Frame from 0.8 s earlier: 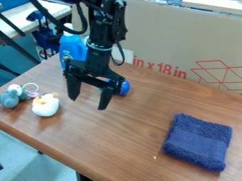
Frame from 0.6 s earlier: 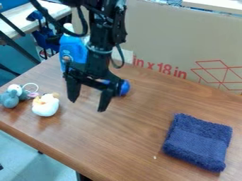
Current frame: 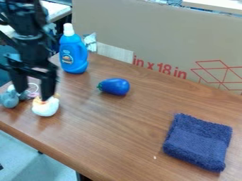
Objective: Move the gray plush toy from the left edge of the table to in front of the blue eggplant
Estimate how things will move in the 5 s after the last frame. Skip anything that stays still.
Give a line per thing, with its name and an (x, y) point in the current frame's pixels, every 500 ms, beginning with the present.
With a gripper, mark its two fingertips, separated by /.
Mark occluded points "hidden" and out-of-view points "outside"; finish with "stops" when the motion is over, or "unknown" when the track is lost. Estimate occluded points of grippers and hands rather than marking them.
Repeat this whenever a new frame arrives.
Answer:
gray plush mouse: (14, 96) (14, 96) (14, 96) (14, 97) (14, 97) (15, 96) (16, 94) (23, 89) (30, 85) (47, 79) (75, 77)
white and tan plush dog: (46, 105) (46, 105) (46, 105) (46, 105) (46, 105) (46, 105) (46, 105) (46, 105) (46, 105) (48, 106) (52, 106)
black robot gripper: (21, 93)/(45, 101) outside outside outside (0, 97)/(5, 104) (0, 97)/(9, 101) (0, 97)/(14, 97) (5, 97)/(25, 94) (18, 93)/(34, 91) (37, 84)/(50, 85) (65, 81)/(77, 83)

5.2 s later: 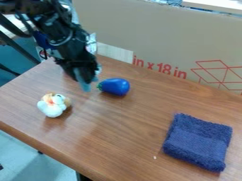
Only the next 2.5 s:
gray plush mouse: (87, 77) (127, 103) (135, 108) (132, 108) (128, 108) (124, 107)
black robot gripper: (76, 80)/(88, 83) (117, 108)/(128, 111) (125, 114)/(136, 118) (121, 104)/(138, 109) (117, 94)/(138, 101) (112, 84)/(136, 94)

